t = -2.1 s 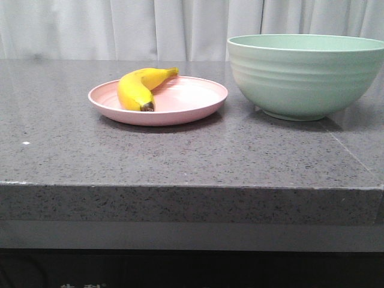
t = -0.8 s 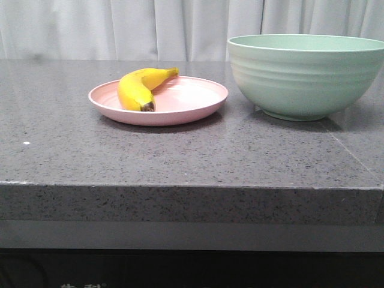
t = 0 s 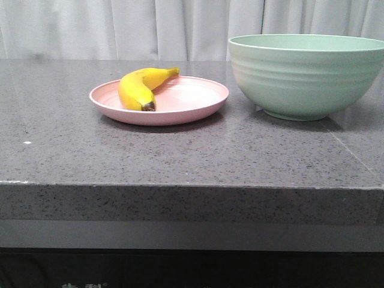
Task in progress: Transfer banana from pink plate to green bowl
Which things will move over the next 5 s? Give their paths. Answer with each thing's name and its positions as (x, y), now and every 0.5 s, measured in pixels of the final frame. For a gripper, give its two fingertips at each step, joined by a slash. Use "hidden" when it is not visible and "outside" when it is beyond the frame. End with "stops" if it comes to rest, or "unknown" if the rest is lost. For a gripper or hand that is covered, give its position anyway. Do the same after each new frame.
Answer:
yellow banana: (142, 87) (142, 87) (142, 87) (142, 87) (142, 87) (146, 87) (161, 81) (165, 43) (122, 14) (80, 7) (81, 6)
robot's left gripper: outside outside outside (106, 60)/(153, 56) (113, 81)/(158, 79) (116, 94)/(147, 95) (122, 91)/(141, 92) (128, 57)/(146, 56) outside outside outside

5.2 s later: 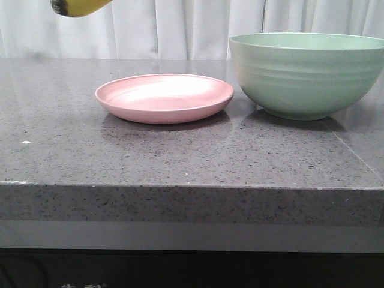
yellow banana: (81, 6) (79, 7) (78, 7) (80, 9) (108, 20) (180, 46) (190, 28) (250, 5) (288, 30) (323, 50) (338, 56)
green bowl: (306, 74) (306, 74) (306, 74) (306, 74) (306, 74) (306, 74) (306, 74) (306, 74) (303, 68) (308, 63) (311, 67)

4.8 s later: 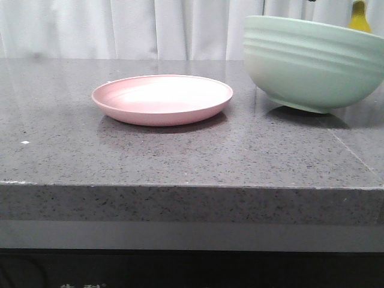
yellow banana: (341, 57) (334, 55) stops
green bowl: (316, 62) (307, 71) (303, 75) stops

